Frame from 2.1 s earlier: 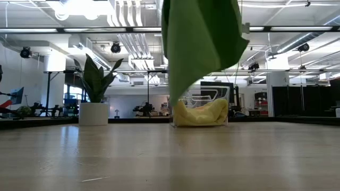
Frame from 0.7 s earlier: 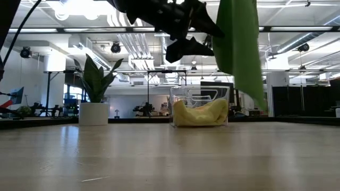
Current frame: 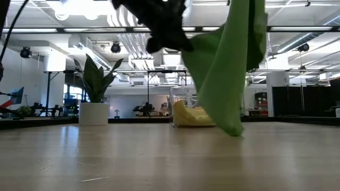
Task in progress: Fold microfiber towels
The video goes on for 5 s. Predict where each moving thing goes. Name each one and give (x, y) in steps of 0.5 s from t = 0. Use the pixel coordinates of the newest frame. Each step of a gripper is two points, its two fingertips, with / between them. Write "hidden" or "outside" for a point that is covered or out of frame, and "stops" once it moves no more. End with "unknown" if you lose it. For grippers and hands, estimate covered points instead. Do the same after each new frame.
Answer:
green microfiber towel: (227, 63) (210, 54) (220, 70) (176, 109) (171, 130) (180, 145) (178, 150) (171, 149) stops
robot's left gripper: (193, 51)/(193, 51) (158, 21)/(158, 21) (126, 44)/(126, 44) (101, 44)/(98, 32) (82, 55)/(74, 7) (131, 117)/(130, 114) (67, 127)/(67, 127) (35, 87)/(34, 86) outside outside outside
robot's right gripper: outside outside (315, 29)/(315, 29) outside outside outside outside (321, 55)/(312, 69) outside outside outside

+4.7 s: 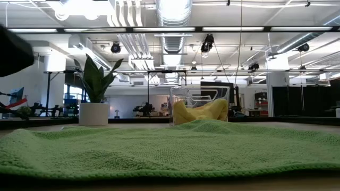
green microfiber towel: (171, 149) (171, 149) (171, 149) (170, 150) (169, 150) (169, 151) (166, 128) (164, 101) (156, 115) (157, 121) (156, 124)
robot's left gripper: outside outside outside outside outside outside outside (15, 68)/(15, 68) (57, 101)/(57, 101) (81, 111)/(81, 111) (80, 113)/(80, 115)
robot's right gripper: outside outside outside outside outside outside outside (329, 57)/(329, 57) (249, 85)/(249, 85) (243, 98)/(243, 98) (241, 101)/(241, 102)

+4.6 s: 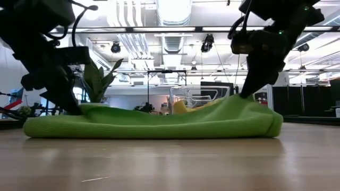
green microfiber towel: (157, 122) (156, 125) (155, 127) (155, 130) (158, 129) (131, 127) (121, 128) (120, 129) (123, 130) stops
robot's left gripper: (81, 114)/(81, 114) (78, 112)/(77, 115) (74, 115)/(62, 113) (65, 138)/(46, 142) (48, 146)/(24, 153) (37, 151)/(13, 159) (56, 103)/(43, 101) (34, 125)/(22, 125) (23, 148)/(9, 152) (28, 136)/(16, 138) (32, 134)/(20, 136)
robot's right gripper: (242, 98)/(242, 98) (242, 102)/(243, 103) (258, 88)/(252, 95) (267, 140)/(260, 139) (292, 147)/(284, 144) (337, 139)/(327, 136) (286, 85)/(279, 90) (231, 102)/(227, 105) (239, 151)/(235, 146) (234, 112)/(232, 111) (234, 124)/(232, 123)

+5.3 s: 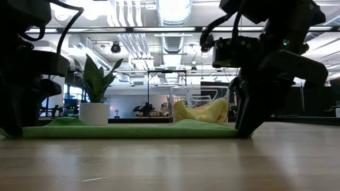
green microfiber towel: (125, 130) (140, 113) (149, 108) (147, 120) (152, 103) (163, 67) (179, 25) hidden (175, 120) (175, 120) hidden
robot's left gripper: (32, 134)/(20, 137) (22, 110)/(22, 110) (34, 92)/(34, 92) (33, 129)/(33, 129) (58, 122)/(58, 122) (69, 63)/(69, 63) outside outside (23, 81)/(23, 81) (42, 100)/(42, 100) outside
robot's right gripper: (244, 144)/(242, 142) (260, 114)/(260, 114) (280, 90)/(280, 90) (256, 106)/(256, 106) (242, 107)/(242, 107) (250, 81)/(250, 81) outside outside (338, 96)/(338, 96) (318, 99)/(318, 99) outside

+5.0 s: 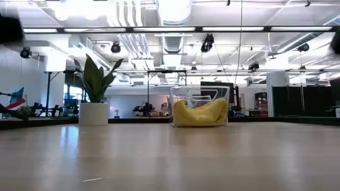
green microfiber towel: hidden hidden (154, 136) (154, 136) (154, 136) (152, 136) (150, 135) (142, 133) (120, 127) (114, 126) (109, 133)
robot's left gripper: outside (38, 146)/(38, 146) (59, 135)/(59, 131) (97, 95)/(96, 82) (189, 94)/(193, 83) (182, 132)/(185, 130) (183, 132)/(186, 131) (182, 120)/(186, 119) (142, 92)/(143, 92) (91, 86)/(93, 83) (87, 97)/(90, 92)
robot's right gripper: outside (300, 145)/(300, 145) (270, 126)/(271, 129) (278, 63)/(276, 79) (304, 104)/(303, 115) (298, 138)/(302, 144) (275, 138)/(278, 141) (251, 109)/(251, 109) (198, 74)/(198, 74) (141, 83)/(141, 83) (126, 58)/(131, 69)

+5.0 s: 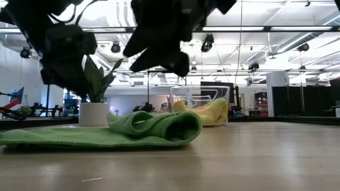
robot's left gripper: (87, 97)/(90, 92) (78, 111)/(73, 108) (70, 118)/(64, 116) (72, 117)/(65, 115) (73, 116)/(66, 114) (71, 117)/(64, 115) (50, 140)/(44, 139) (53, 136)/(46, 135) (54, 136)/(48, 135) (56, 135)/(50, 134) (57, 135)/(51, 134)
robot's right gripper: (126, 58)/(131, 69) (131, 81)/(139, 91) (150, 96)/(153, 100) (155, 120)/(156, 121) (119, 120)/(123, 120) (104, 103)/(110, 104) (98, 103)/(110, 108) (95, 103)/(109, 110) (99, 108)/(112, 115) (95, 114)/(108, 121) (112, 127)/(115, 128)

